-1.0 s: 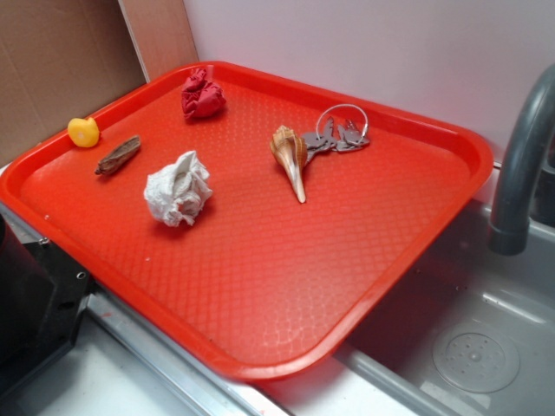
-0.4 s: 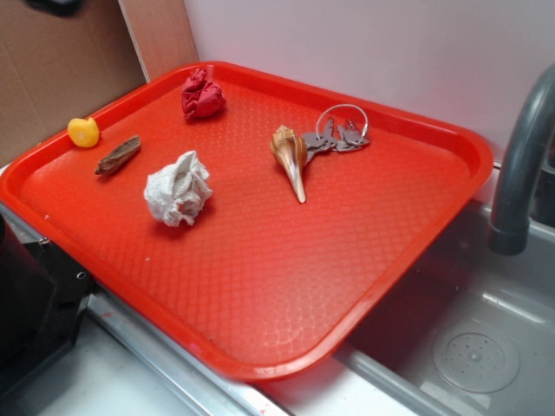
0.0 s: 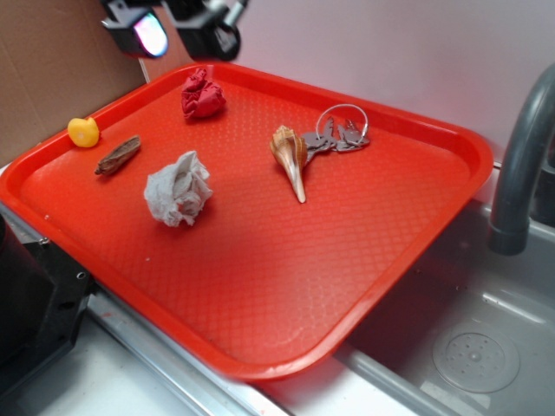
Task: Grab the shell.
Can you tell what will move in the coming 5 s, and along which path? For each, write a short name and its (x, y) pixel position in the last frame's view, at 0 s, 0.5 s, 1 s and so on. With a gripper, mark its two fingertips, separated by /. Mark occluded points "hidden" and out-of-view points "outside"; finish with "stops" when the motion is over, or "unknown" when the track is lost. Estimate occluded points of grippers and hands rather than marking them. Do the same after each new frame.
tan spiral seashell: (290, 157) (290, 157) (290, 157) (285, 160) (277, 165) (277, 165) (277, 165) (277, 165) (265, 171) (235, 141) (182, 61)
robot's right gripper: (162, 60)/(220, 61) (179, 66)/(235, 66) (264, 109)/(321, 114) (269, 137)/(326, 148) (271, 140)/(307, 148) (237, 87)/(254, 87) (222, 89)/(254, 85) (240, 132)/(302, 125) (250, 169)/(307, 164) (248, 136)/(284, 142) (202, 51)/(232, 51)

